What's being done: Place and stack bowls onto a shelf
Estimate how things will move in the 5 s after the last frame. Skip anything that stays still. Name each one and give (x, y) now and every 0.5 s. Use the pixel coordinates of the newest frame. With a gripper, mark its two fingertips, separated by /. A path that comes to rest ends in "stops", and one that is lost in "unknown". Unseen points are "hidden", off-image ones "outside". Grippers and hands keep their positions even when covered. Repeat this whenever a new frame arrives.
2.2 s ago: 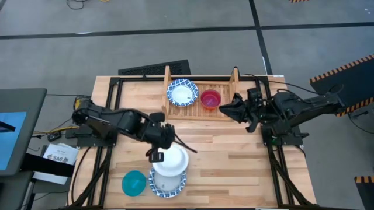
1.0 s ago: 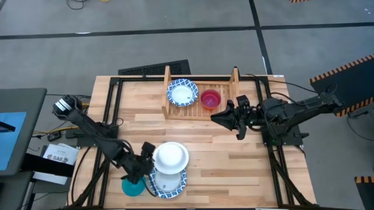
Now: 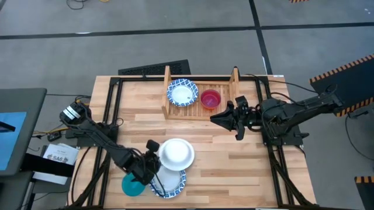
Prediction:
white paper bowl with blue patterned rim: (176, 154) (177, 154) (177, 153) (177, 153) (178, 153) (180, 152) (178, 144) (170, 138) stops
robot's left gripper: (160, 157)/(160, 158) (160, 157)/(160, 157) (157, 155)/(155, 158) (160, 150)/(157, 153) (164, 150)/(161, 154) (166, 149)/(164, 152) (168, 149)/(168, 149) (166, 142)/(166, 142) (156, 132)/(156, 132) (155, 135)/(155, 135) (154, 139)/(154, 139)
robot's right gripper: (211, 120)/(210, 118) (211, 121)/(211, 118) (211, 121)/(210, 118) (211, 117)/(210, 115) (210, 117)/(210, 116) (210, 117)/(210, 115) (210, 116)/(210, 114) (210, 116)/(210, 114) (194, 134)/(194, 134) (192, 142)/(192, 142) (180, 139)/(180, 139)

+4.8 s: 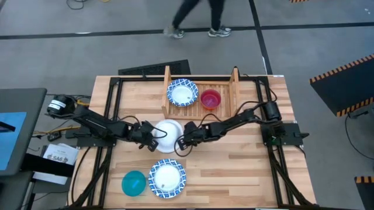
white paper bowl with blue patterned rim: (167, 136) (169, 139) (177, 141) (174, 142) (174, 142) (173, 142) (172, 139) (184, 139) (195, 139) (201, 140) (202, 140)
robot's left gripper: (153, 138)/(153, 138) (157, 140)/(157, 140) (163, 139)/(163, 139) (158, 138)/(158, 138) (157, 140)/(157, 140) (158, 138)/(158, 138) (162, 140)/(162, 140) (175, 144)/(175, 144) (186, 147)/(186, 147) (190, 134)/(190, 134) (190, 134)/(190, 134)
robot's right gripper: (184, 140)/(184, 140) (177, 138)/(177, 138) (187, 137)/(187, 137) (193, 139)/(193, 139) (197, 142)/(197, 142) (191, 143)/(191, 143) (183, 141)/(183, 141) (183, 137)/(183, 137) (187, 136)/(187, 136) (216, 141)/(216, 141) (222, 145)/(222, 145)

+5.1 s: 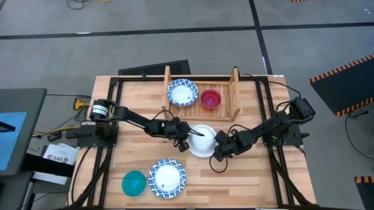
white paper bowl with blue patterned rim: (202, 141) (198, 139) (210, 139) (217, 139) (217, 139) (217, 139) (213, 143) (197, 120) (185, 97) (184, 89) (183, 90)
robot's left gripper: (189, 136)/(189, 136) (188, 142)/(188, 142) (194, 145)/(194, 145) (182, 135)/(182, 135) (165, 121)/(165, 121) (164, 121)/(164, 121) (154, 109)/(154, 109) (144, 101)/(144, 101) (146, 107)/(146, 107) stops
robot's right gripper: (220, 145)/(220, 145) (205, 144)/(205, 144) (196, 139)/(196, 138) (217, 144)/(218, 143) (236, 144)/(240, 144) (228, 142)/(233, 143) (229, 142)/(229, 142) (208, 129)/(208, 129) (196, 106)/(196, 106) (196, 95)/(196, 96) (189, 98)/(189, 98)

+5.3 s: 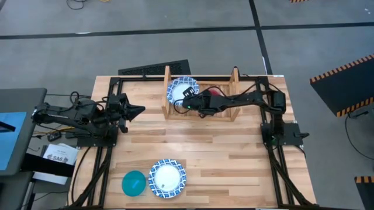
teal plastic bowl: (134, 183) (134, 183) (134, 183) (134, 183) (134, 183) (134, 183) (134, 183) (134, 183) (134, 183) (133, 183) (144, 178)
robot's left gripper: (145, 108)/(145, 108) (145, 108)/(145, 108) (146, 109)/(146, 109) (146, 108)/(146, 108) (146, 111)/(146, 111) (153, 118)/(153, 118) (154, 128)/(154, 129) (135, 165)/(131, 173) (128, 167)/(128, 174) (130, 168)/(131, 174) (130, 172)/(131, 175)
robot's right gripper: (191, 98)/(192, 99) (188, 94)/(191, 98) (190, 99)/(195, 101) (196, 106)/(199, 105) (199, 142)/(199, 142) (209, 151)/(209, 150) (205, 144)/(206, 144) (203, 138)/(204, 137) stops

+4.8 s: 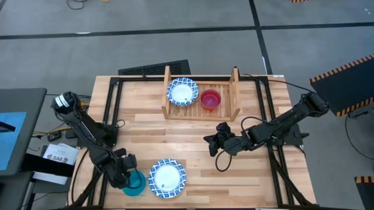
teal plastic bowl: (133, 183) (160, 170) (187, 157) (212, 136) (213, 102) (215, 98) (212, 96) (211, 99) stops
robot's left gripper: (130, 169)/(131, 175) (133, 173)/(133, 173) (160, 142)/(160, 142) (204, 134)/(204, 134) (199, 95)/(199, 95) (207, 95)/(207, 95) (203, 95)/(203, 95) (202, 95)/(203, 95) (203, 94)/(207, 96) (201, 90)/(206, 92) (206, 90)/(210, 95)
robot's right gripper: (204, 138)/(205, 138) (204, 139)/(205, 139) (210, 134)/(210, 133) (217, 123)/(218, 122) (219, 122)/(219, 121) (219, 118)/(219, 117) (218, 118)/(219, 117) stops

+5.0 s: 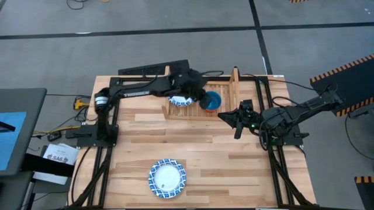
shallow paper dish with blue patterned rim: (167, 178) (167, 178) (167, 178) (167, 178) (166, 179) (161, 179) (161, 178) (170, 178) (178, 177) (183, 151) (182, 119)
robot's left gripper: (206, 90)/(210, 95) (184, 113)/(185, 119) (152, 115)/(150, 123) (150, 117)/(149, 125) (150, 117)/(149, 125) (150, 117)/(149, 125) (150, 117)/(149, 125) (150, 117)/(149, 125) (148, 116)/(147, 123) (145, 112)/(143, 120) (144, 112)/(143, 119)
robot's right gripper: (218, 115)/(218, 114) (217, 118)/(217, 117) (212, 118)/(212, 117) (199, 147)/(201, 144) (187, 177)/(190, 175) (178, 179)/(181, 178) (176, 175)/(180, 174) (174, 171)/(176, 171) (178, 171)/(178, 171) (197, 153)/(197, 153) (198, 122)/(198, 122)

